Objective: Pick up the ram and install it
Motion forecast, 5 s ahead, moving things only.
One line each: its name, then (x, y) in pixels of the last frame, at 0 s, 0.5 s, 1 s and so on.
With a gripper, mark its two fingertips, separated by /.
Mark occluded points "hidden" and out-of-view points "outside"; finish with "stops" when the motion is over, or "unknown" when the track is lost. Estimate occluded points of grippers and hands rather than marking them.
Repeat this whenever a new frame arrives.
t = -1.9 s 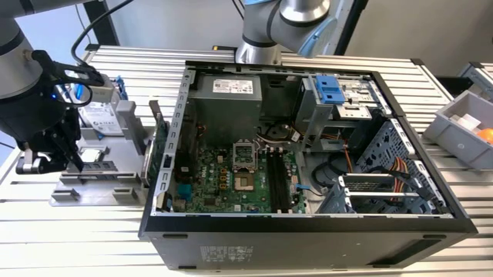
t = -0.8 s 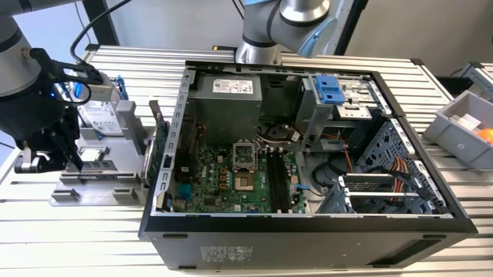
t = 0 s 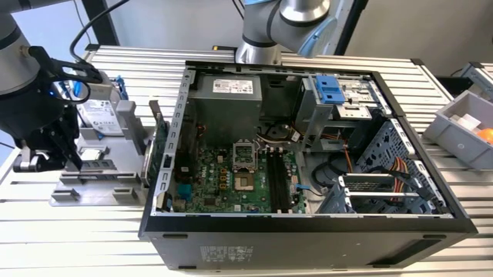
RAM stick: (75, 165) (74, 164) (73, 163) (71, 161) (70, 160) (69, 158) (68, 157) (67, 155) (66, 154) stops
gripper: (75, 167)/(75, 167) (74, 166)/(74, 166) (73, 164)/(73, 164) (72, 163)/(72, 163) (71, 162)/(71, 162) (70, 160)/(70, 160) (69, 159)/(69, 159) (68, 157)/(68, 157) (67, 156)/(67, 156) (66, 155)/(66, 155) (64, 153)/(64, 153)

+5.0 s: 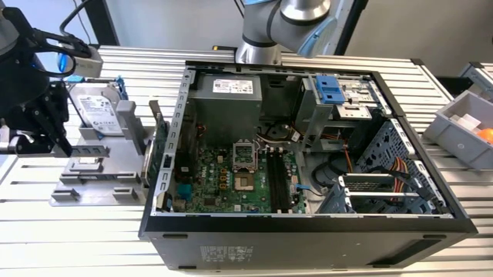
RAM stick: (64, 152) (62, 149) (61, 148) (61, 148) (59, 146) (57, 144) (55, 142) (54, 139) (53, 137) (51, 135) (50, 132)
gripper: (64, 153)/(64, 153) (62, 150)/(62, 150) (62, 150)/(62, 150) (62, 149)/(62, 149) (60, 148)/(60, 148) (57, 145)/(57, 145) (55, 143)/(55, 143) (54, 141)/(54, 141) (53, 138)/(53, 138) (52, 136)/(52, 136) (51, 133)/(51, 133)

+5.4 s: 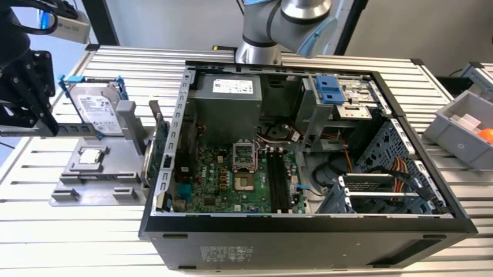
RAM stick: (49, 130) (48, 128) (46, 125) (44, 123) (44, 122) (45, 122) (47, 122) (54, 122) (61, 122) (67, 122) (74, 121)
gripper: (50, 131)/(50, 131) (49, 128)/(49, 128) (49, 126)/(49, 126) (48, 124)/(48, 124) (48, 124)/(48, 124) (48, 124)/(48, 124) (51, 124)/(51, 124) (59, 124)/(59, 124) (66, 124)/(66, 124) (73, 123)/(73, 123) (80, 123)/(80, 123)

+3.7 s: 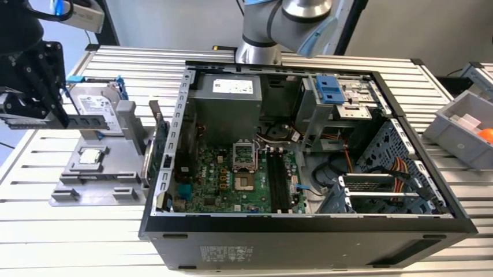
RAM stick: (57, 122) (63, 122) (70, 122) (76, 121) (83, 121) (90, 121) (96, 120) (103, 120) (109, 120) (116, 119) (123, 119)
gripper: (61, 124)/(61, 124) (69, 123)/(69, 123) (76, 123)/(76, 123) (83, 123)/(83, 123) (89, 123)/(89, 123) (96, 123)/(96, 123) (102, 122)/(102, 122) (109, 122)/(109, 122) (115, 121)/(115, 121) (122, 121)/(122, 121) (128, 121)/(128, 121)

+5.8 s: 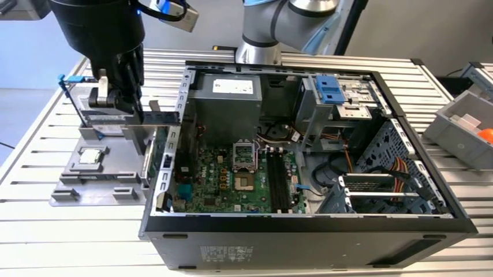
RAM stick: (132, 118) (137, 118) (143, 117) (149, 117) (156, 116) (162, 116) (168, 115) (173, 115) (179, 114) (185, 114) (192, 113)
gripper: (138, 120)/(138, 120) (144, 119)/(144, 119) (149, 119)/(149, 119) (155, 119)/(155, 119) (162, 118)/(162, 118) (168, 118)/(168, 118) (174, 117)/(174, 117) (180, 117)/(180, 117) (185, 116)/(185, 116) (191, 116)/(191, 116) (197, 115)/(197, 115)

